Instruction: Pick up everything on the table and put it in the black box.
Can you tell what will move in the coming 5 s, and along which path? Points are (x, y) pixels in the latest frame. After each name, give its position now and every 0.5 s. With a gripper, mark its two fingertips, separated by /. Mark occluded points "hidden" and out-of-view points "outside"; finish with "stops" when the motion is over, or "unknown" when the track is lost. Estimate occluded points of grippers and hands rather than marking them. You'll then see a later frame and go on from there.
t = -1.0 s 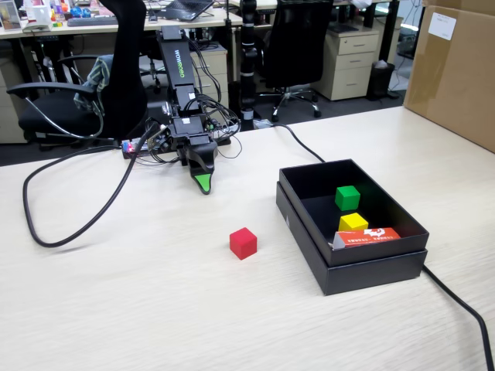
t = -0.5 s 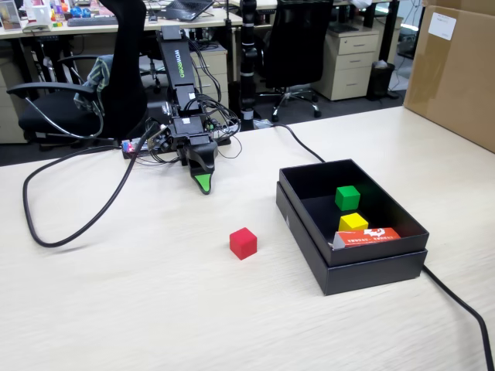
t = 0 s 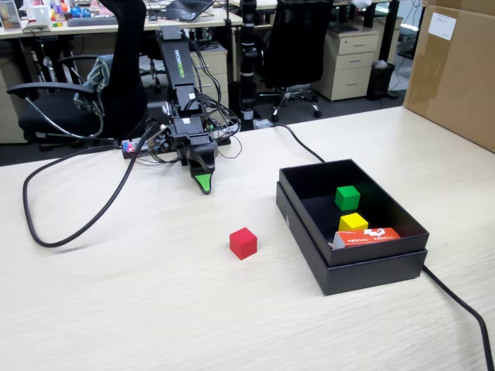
red cube: (243, 243) (243, 243) (243, 243) (243, 243) (243, 243) (243, 243) (241, 241) (299, 142) (312, 185) (318, 204) (320, 205)
black gripper with green pad: (207, 192)/(210, 172) (207, 192)/(210, 172) (207, 192)/(210, 172) (218, 183)/(229, 175) (231, 204)/(249, 213) (237, 240)/(254, 255) (237, 243)/(242, 256) (290, 151)/(311, 151) (304, 189)/(323, 196) (288, 194)/(302, 197) (251, 177)/(260, 170)

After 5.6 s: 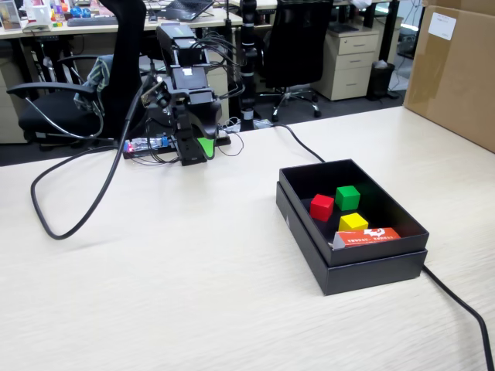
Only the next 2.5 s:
black gripper with green pad: (210, 158)/(212, 138) (206, 190)/(208, 168) (205, 194)/(209, 173) stops

